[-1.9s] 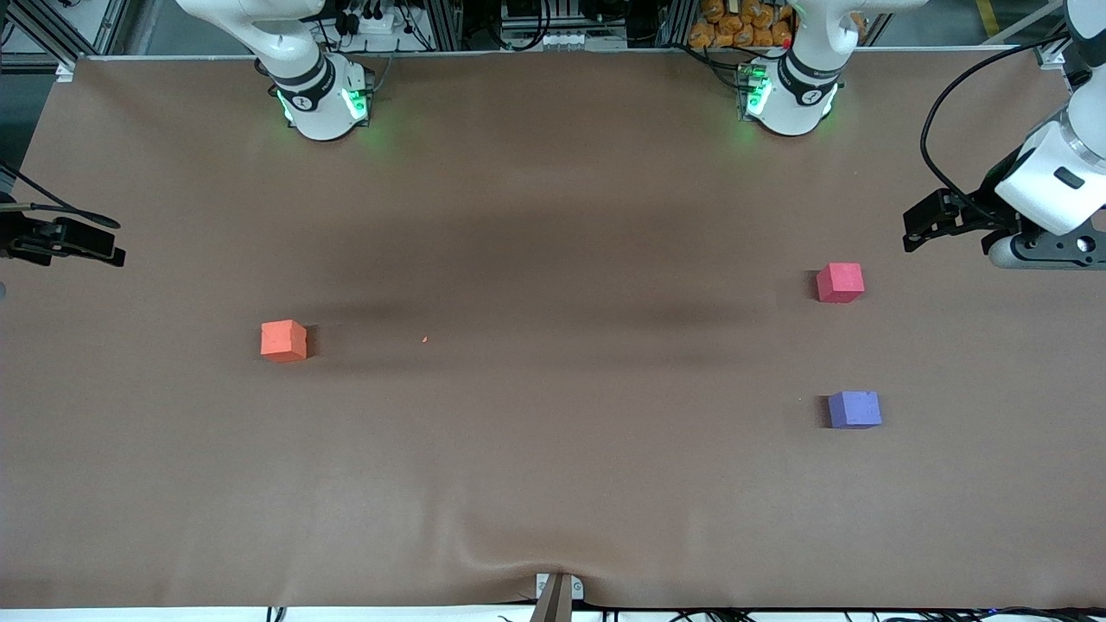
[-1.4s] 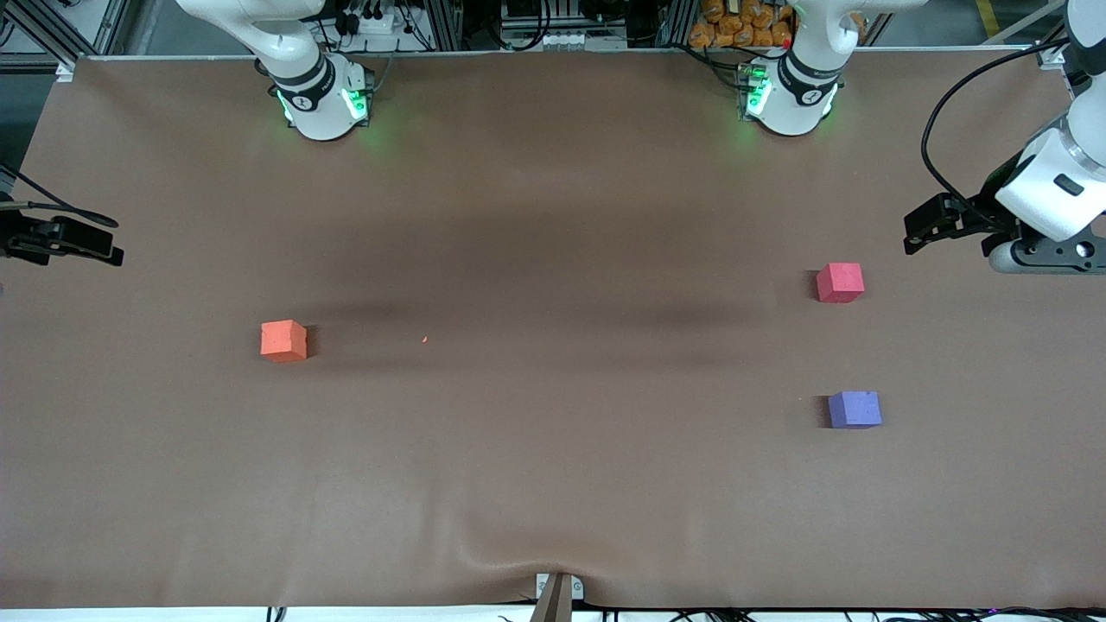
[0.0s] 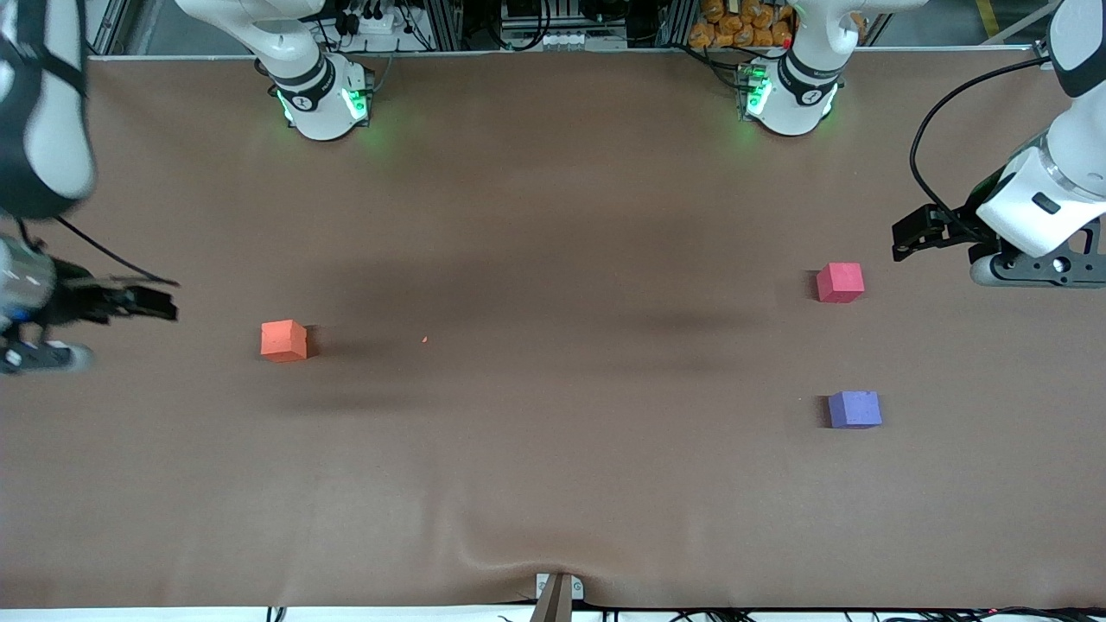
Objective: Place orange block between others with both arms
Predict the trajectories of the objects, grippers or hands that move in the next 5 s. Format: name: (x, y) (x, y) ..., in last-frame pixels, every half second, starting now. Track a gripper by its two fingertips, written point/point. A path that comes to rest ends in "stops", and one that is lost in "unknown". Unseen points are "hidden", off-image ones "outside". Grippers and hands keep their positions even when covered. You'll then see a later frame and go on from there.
orange block: (283, 340) (283, 340) (283, 340) (283, 340) (283, 340) (283, 340) (283, 340) (311, 338) (388, 330) (464, 323) (521, 317)
robot's left gripper: (898, 256)/(967, 257) (898, 256)/(967, 257) (893, 256)/(962, 257) (891, 256)/(960, 257) (890, 256)/(958, 257) (889, 257)/(957, 258) (889, 258)/(957, 259) (888, 261)/(955, 261) (885, 262)/(953, 263) (882, 262)/(949, 263) (878, 264)/(943, 265)
robot's right gripper: (111, 317)/(173, 314) (160, 351)/(215, 347) (168, 346)/(219, 345) (219, 352)/(266, 349) (249, 361)/(295, 355) (253, 352)/(298, 346) (258, 347)/(301, 341) (268, 347)/(293, 341) (293, 371)/(317, 367) (441, 336)/(466, 334) (526, 311)/(549, 310)

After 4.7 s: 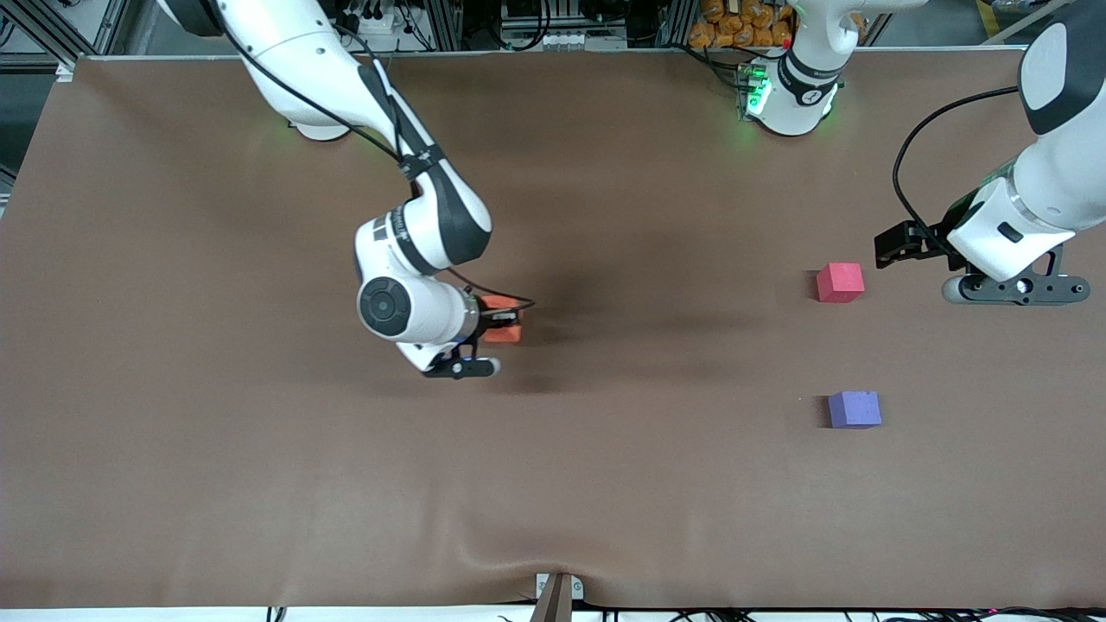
orange block: (501, 320) (541, 314) (567, 311) stops
robot's left gripper: (880, 263)/(946, 264) (863, 269)/(927, 270) (789, 291)/(848, 287) (752, 303)/(808, 294) (694, 297)/(748, 288) (600, 303)/(650, 291) (559, 309)/(603, 291) (549, 319)/(581, 287) (552, 328)/(573, 290) stops
robot's right gripper: (490, 319)/(514, 318) (547, 303)/(572, 301) (523, 318)/(566, 315) (376, 318)/(430, 311) (211, 284)/(272, 284) (95, 286)/(159, 284) (84, 286)/(149, 284) stops

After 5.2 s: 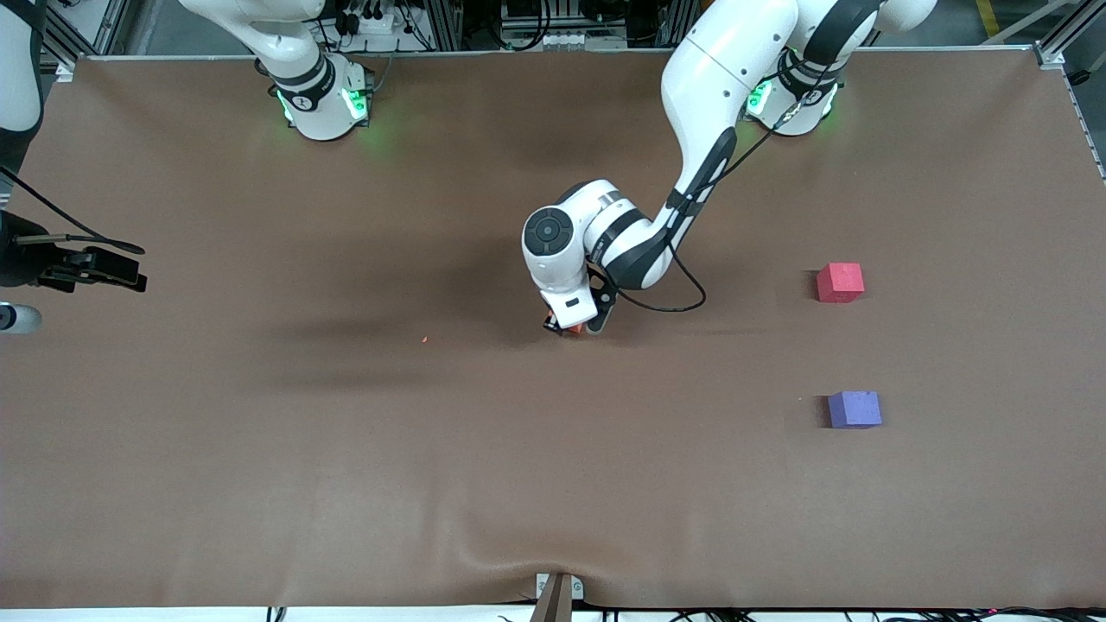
orange block: (567, 311) (634, 344) (702, 371) (763, 381) (792, 371) (810, 356) (826, 358) (839, 353) stops
robot's left gripper: (563, 325)/(576, 296) (591, 353)/(599, 325) (710, 389)/(714, 359) (767, 399)/(767, 368) (792, 386)/(790, 356) (821, 374)/(818, 344) (828, 373)/(825, 345) (842, 368)/(838, 340) (850, 366)/(846, 338) (845, 364)/(842, 336) (855, 374)/(849, 328)

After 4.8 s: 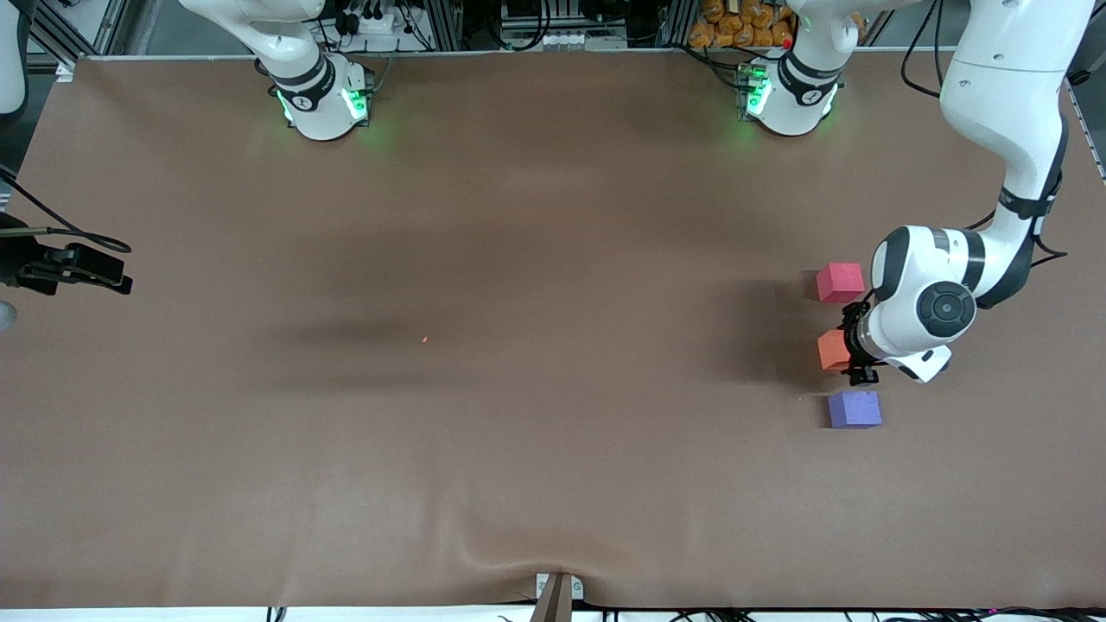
robot's left gripper: (847, 370)/(842, 331) (871, 367)/(868, 320) (889, 355)/(897, 306) (911, 334)/(938, 287) (921, 281)/(977, 249) (931, 241)/(1003, 227) (903, 218)/(977, 218) (913, 202)/(987, 205) stops
robot's right gripper: (58, 288)/(126, 287) (58, 288)/(126, 287) (60, 289)/(128, 287) (59, 289)/(128, 287) (59, 288)/(127, 287) (56, 274)/(125, 272) (47, 263)/(116, 266) (43, 256)/(113, 258) (43, 256)/(113, 258) (43, 254)/(113, 256) (33, 247)/(105, 250)

